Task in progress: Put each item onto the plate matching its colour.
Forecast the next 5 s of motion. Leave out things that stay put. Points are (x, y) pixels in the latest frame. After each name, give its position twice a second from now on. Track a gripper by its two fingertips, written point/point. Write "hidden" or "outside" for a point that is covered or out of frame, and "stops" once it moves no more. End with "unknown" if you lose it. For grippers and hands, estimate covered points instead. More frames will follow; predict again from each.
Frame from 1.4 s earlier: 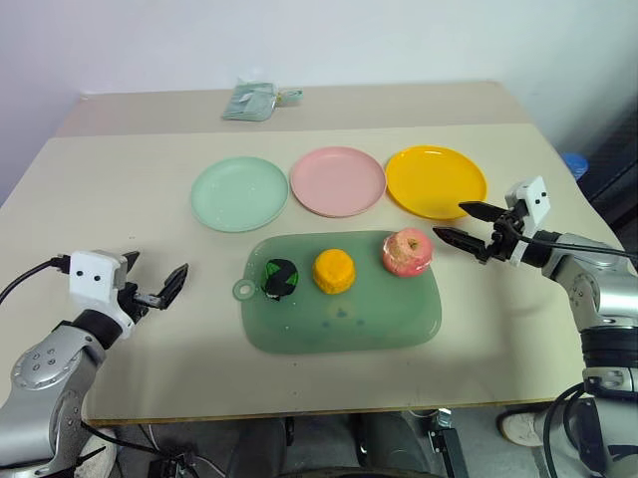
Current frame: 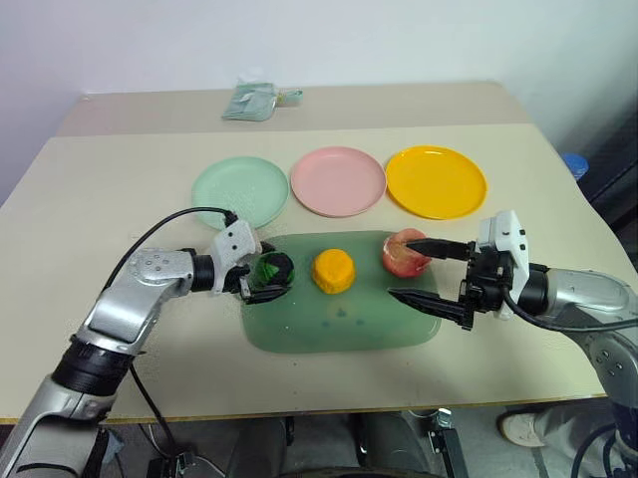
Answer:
green and black ball: (275, 271) (262, 244) (247, 213) (238, 195) stops
round yellow cake: (334, 271) (335, 271) (335, 270) (340, 264) (399, 166) (435, 180) stops
pinkish red apple: (408, 252) (408, 252) (408, 252) (408, 252) (408, 252) (408, 252) (397, 244) (394, 240) (383, 230) (360, 203) (347, 192)
left gripper: (273, 246)/(291, 288) (258, 238)/(279, 273) (236, 221)/(262, 254) (256, 271)/(277, 315) (277, 278)/(301, 325) (274, 275)/(301, 319) (261, 268)/(291, 307) (253, 266)/(283, 303) (243, 264)/(276, 297) (208, 259)/(247, 283) (161, 262)/(208, 278)
right gripper: (405, 244)/(387, 290) (377, 244)/(359, 288) (351, 240)/(330, 282) (345, 243)/(323, 275) (405, 156)/(378, 175) (421, 187)/(396, 218) (409, 212)/(393, 232) (410, 214)/(390, 241) (399, 211)/(374, 236) (393, 176)/(364, 199) (428, 160)/(396, 184)

